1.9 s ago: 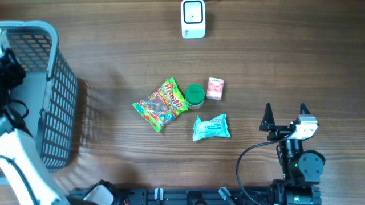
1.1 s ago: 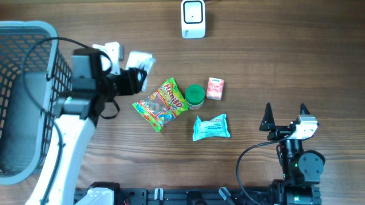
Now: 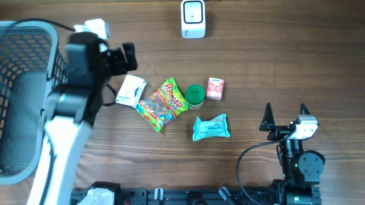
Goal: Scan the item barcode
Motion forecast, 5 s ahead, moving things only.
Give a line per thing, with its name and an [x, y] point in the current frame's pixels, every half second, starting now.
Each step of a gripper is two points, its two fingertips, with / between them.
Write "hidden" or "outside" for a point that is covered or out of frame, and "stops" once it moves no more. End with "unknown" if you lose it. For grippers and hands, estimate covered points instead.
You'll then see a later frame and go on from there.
turquoise wipes pack: [211, 128] [211, 128] [211, 128] [211, 128] [211, 128] [210, 127] [205, 118] [198, 116] [191, 113] [184, 110] [185, 94]
robot's left gripper: [99, 51]/[132, 45] outside/[53, 15] outside outside/[13, 131] outside/[7, 153] outside/[7, 154] outside outside/[14, 187] outside/[28, 168] outside/[40, 152] [24, 128]/[72, 121]
robot's right gripper: [269, 104]/[300, 104] [269, 104]/[301, 104] [257, 107]/[278, 102] [243, 99]/[258, 110] [204, 106]/[215, 131] [214, 120]/[218, 129] [211, 110]/[212, 111] [196, 93]/[196, 92] [187, 112]/[187, 111] [190, 107]/[189, 106] [188, 87]/[188, 86]

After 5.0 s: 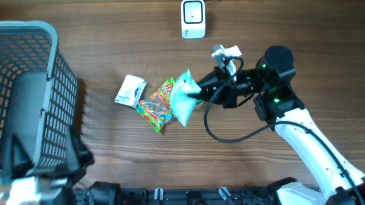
green Haribo candy bag: [163, 105] [163, 105] [163, 105] [163, 105] [163, 105] [163, 105] [163, 105] [163, 105] [163, 105] [176, 102] [176, 102]
small jar with green lid: [195, 96] [195, 96] [195, 96] [195, 96] [195, 96] [195, 96] [195, 96] [195, 96] [193, 96] [204, 87] [204, 86]
turquoise wipes pack: [185, 98] [187, 42] [188, 6] [237, 17] [336, 58] [364, 85] hidden [364, 89] stops
robot's left gripper: [18, 131]/[68, 124] [59, 113]/[99, 108] [71, 116]/[108, 112] [71, 116]/[108, 112] [80, 114]/[115, 111] [90, 110]/[122, 107] [95, 111]/[125, 108] stops
robot's right gripper: [188, 91]/[188, 90] [199, 18]/[199, 18] outside [231, 2]/[232, 2] outside [359, 42]/outside [233, 39]/[262, 48] [190, 93]/[218, 94] [181, 100]/[203, 100] [197, 94]/[214, 83] [189, 70]/[216, 80]

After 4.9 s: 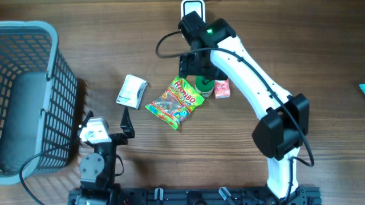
small jar with green lid: [204, 86] [204, 86] [204, 87] [202, 84] [199, 78] [203, 73] [206, 65] [204, 6] hidden [191, 9] hidden
robot's right gripper: [187, 75]/[216, 78] [193, 70]/[211, 90] [197, 85]/[211, 99] [203, 87]/[219, 91] [184, 79]/[200, 86] [174, 89]/[191, 93] [202, 72]/[223, 71] [195, 11]/[216, 10] outside [187, 13]/[204, 10] [288, 18]/[306, 28]

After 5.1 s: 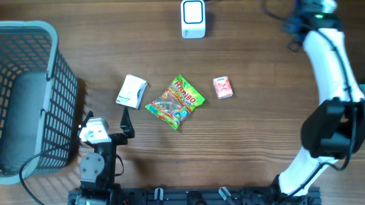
small pink packet: [223, 88] [223, 88] [223, 88] [223, 88] [223, 88] [222, 92] [209, 84] [189, 68] [169, 51] hidden [198, 6]
robot's right gripper: [299, 30]/[315, 41] [315, 66]/[320, 82] [331, 49]/[337, 76] [208, 72]/[231, 72] [214, 78]/[230, 79] [221, 83]/[222, 83] [205, 73]/[206, 73] [160, 81]/[160, 81] [168, 36]/[169, 35] outside outside

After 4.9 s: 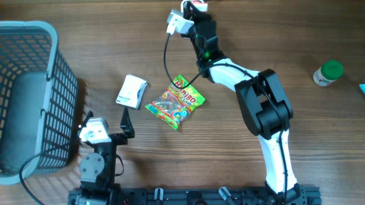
green Haribo candy bag: [176, 102] [176, 102] [176, 102] [176, 102] [176, 102] [176, 102] [172, 101] [168, 99] [160, 98] [151, 98] [143, 97]
small jar with green lid: [328, 73] [328, 73] [328, 75] [331, 82] stops
small pink packet: [198, 6] hidden [347, 55] [351, 73] stops
robot's right gripper: [189, 4]/[189, 3] outside [351, 50]/[352, 50] [341, 17]/outside [175, 80]/[194, 81] [170, 90]/[191, 107] [165, 95]/[184, 111] [169, 99]/[170, 99] [160, 75]/[160, 75] [162, 93]/[162, 94] [143, 100]/[144, 101]

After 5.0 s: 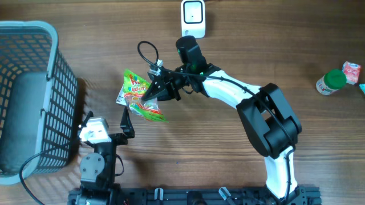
green Haribo candy bag: [143, 97] [150, 94] [162, 84] [189, 61] [215, 31] [213, 9] hidden [203, 9] [220, 20] [264, 34] [309, 47]
robot's right gripper: [143, 100]/[144, 101] [153, 96]/[154, 96] [159, 90]/[159, 90] [187, 75]/[187, 76] [239, 22]/[239, 23] outside outside [211, 3]/[211, 3] [220, 16]/[220, 16] [330, 27]/[330, 27] [329, 1]/[346, 22]

